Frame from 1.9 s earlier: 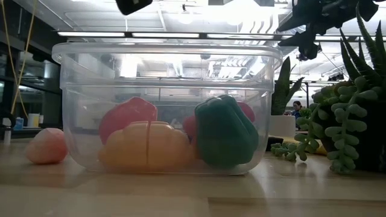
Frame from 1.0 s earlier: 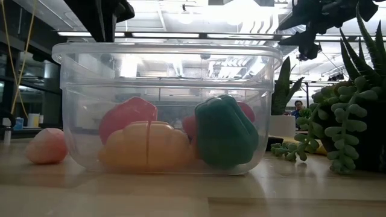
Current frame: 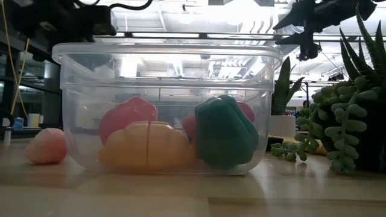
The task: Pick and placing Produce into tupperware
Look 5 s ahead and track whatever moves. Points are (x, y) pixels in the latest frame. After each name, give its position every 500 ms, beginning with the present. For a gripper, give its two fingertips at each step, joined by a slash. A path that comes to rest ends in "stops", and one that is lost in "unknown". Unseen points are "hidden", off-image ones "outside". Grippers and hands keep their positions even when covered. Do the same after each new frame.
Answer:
robot's left gripper: (91, 78)/(90, 78) (110, 100)/(100, 99) (114, 114)/(98, 111) (112, 121)/(96, 120) (118, 130)/(100, 131) (121, 130)/(104, 131) (117, 135)/(99, 135) (116, 135)/(99, 136) (112, 136)/(99, 136) (111, 136)/(100, 136) (112, 132)/(105, 131)

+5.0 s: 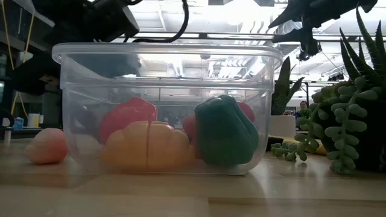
dark purple plum: hidden hidden (125, 99) (135, 77) (153, 37) (165, 8) hidden (175, 1) (179, 32) (163, 57) (158, 61)
robot's left gripper: (112, 132)/(105, 131) (116, 120)/(109, 119) (122, 105)/(116, 104) (138, 78)/(133, 76) (156, 36)/(152, 31) outside outside outside (183, 22)/(181, 11) (167, 48)/(165, 38) (155, 59)/(152, 49)
robot's right gripper: (268, 29)/(271, 41) (268, 29)/(271, 41) (268, 29)/(271, 41) (268, 28)/(271, 41) (268, 27)/(271, 40) (269, 26)/(271, 39) (269, 26)/(271, 39) (270, 23)/(271, 37) (272, 24)/(272, 37) stops

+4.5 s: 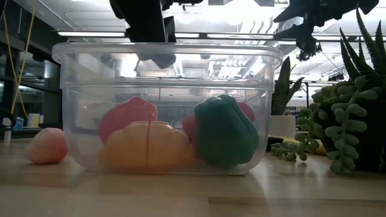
dark purple plum: (163, 57) (158, 61) (154, 66) (150, 71) (172, 128) stops
robot's left gripper: (167, 48)/(165, 38) (155, 59)/(152, 49) (153, 67)/(150, 58) (153, 67)/(149, 55) (154, 71)/(149, 49) (141, 62)/(135, 35) (170, 8)/outside outside outside (78, 15)/(76, 1) (50, 27)/(45, 10)
robot's right gripper: (273, 23)/(273, 37) (274, 23)/(274, 37) (274, 23)/(274, 37) (274, 23)/(274, 37) (274, 23)/(274, 37) (274, 23)/(274, 37) (274, 23)/(274, 37) (273, 23)/(274, 37) (271, 26)/(273, 39) (268, 31)/(272, 44) (266, 36)/(270, 48)

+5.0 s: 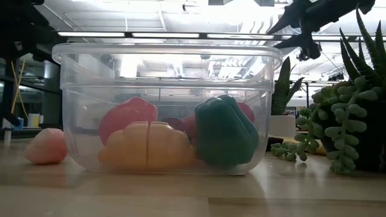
robot's left gripper: (50, 27)/(45, 10) (30, 48)/(24, 32) (20, 83)/(16, 69) (9, 109)/(2, 95) outside outside outside outside outside outside (6, 110)/outside
robot's right gripper: (266, 36)/(270, 48) (262, 46)/(267, 58) (259, 43)/(264, 55) stops

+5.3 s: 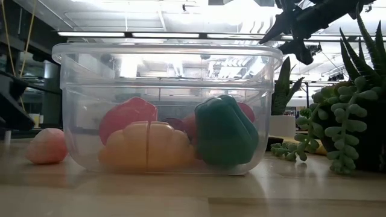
pink peach: (47, 146) (47, 146) (47, 146) (47, 146) (47, 146) (49, 146) (50, 146) (49, 146) (48, 146) (47, 135) (54, 107)
robot's left gripper: (30, 112)/(1, 109) (30, 120)/outside (37, 139)/outside (59, 139)/(17, 143) (64, 131)/(31, 132) (70, 135)/(40, 136) (70, 140)/(38, 141) (66, 139)/(43, 139) (63, 136)/(48, 135) (64, 132)/(48, 129) (61, 101)/(46, 97)

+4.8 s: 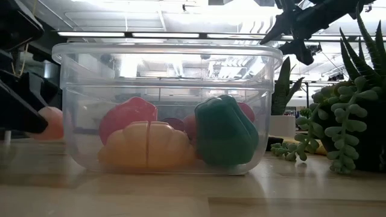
pink peach: (46, 124) (67, 83) (88, 42) (110, 1) (136, 6) (147, 30) (140, 57) (132, 61) (137, 78) (152, 103) (154, 108)
robot's left gripper: (62, 115)/(47, 112) (53, 72)/(36, 63) (55, 15)/outside outside outside (157, 26)/(152, 5) (146, 53)/(144, 33) (134, 63)/(131, 45) (154, 52)/(152, 21) (189, 8)/outside outside
robot's right gripper: (259, 45)/(264, 56) (259, 45)/(264, 56) (260, 46)/(264, 57) (260, 42)/(263, 53) (262, 37)/(263, 49) (266, 35)/(265, 47) (267, 35)/(266, 48) (267, 35)/(266, 47) (267, 35)/(266, 47) (267, 35)/(266, 48) outside/(271, 4)

